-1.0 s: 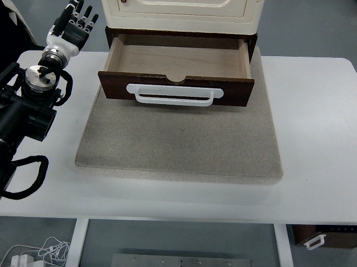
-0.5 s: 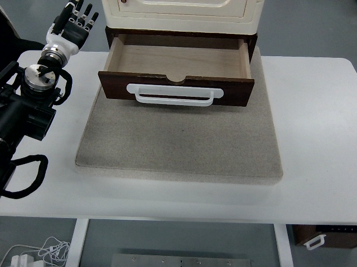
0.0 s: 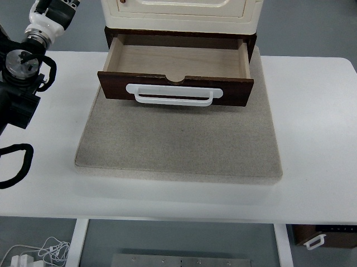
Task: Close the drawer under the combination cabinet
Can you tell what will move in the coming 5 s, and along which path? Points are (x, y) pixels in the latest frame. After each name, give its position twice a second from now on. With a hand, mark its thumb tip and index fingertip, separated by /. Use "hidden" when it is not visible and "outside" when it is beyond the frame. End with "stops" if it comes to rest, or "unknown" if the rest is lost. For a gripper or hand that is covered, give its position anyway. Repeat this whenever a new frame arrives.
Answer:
dark wooden drawer with white handle: (176, 71) (176, 71) (176, 71) (176, 71) (176, 71) (176, 71) (176, 71) (174, 69) (174, 65) (175, 59) (177, 55)
left black-and-white robot hand: outside outside outside outside (200, 105)/(245, 45) (174, 147)/(215, 107) (165, 158)/(202, 129) (164, 147)/(197, 117) (166, 138)/(197, 109) (172, 126)/(199, 96) (178, 115)/(202, 84)

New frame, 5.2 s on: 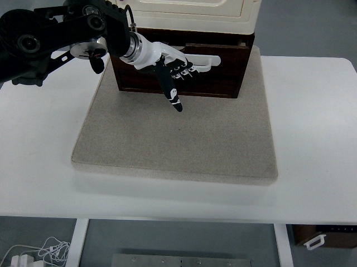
left black-and-white robot hand: (180, 111)/(203, 80) (182, 103)/(200, 73) (184, 99)/(203, 66) (205, 70)/(222, 39) (228, 35)/(243, 8) outside outside outside (41, 0)/(50, 0) (42, 0)/(51, 0) (47, 1)/(56, 0)

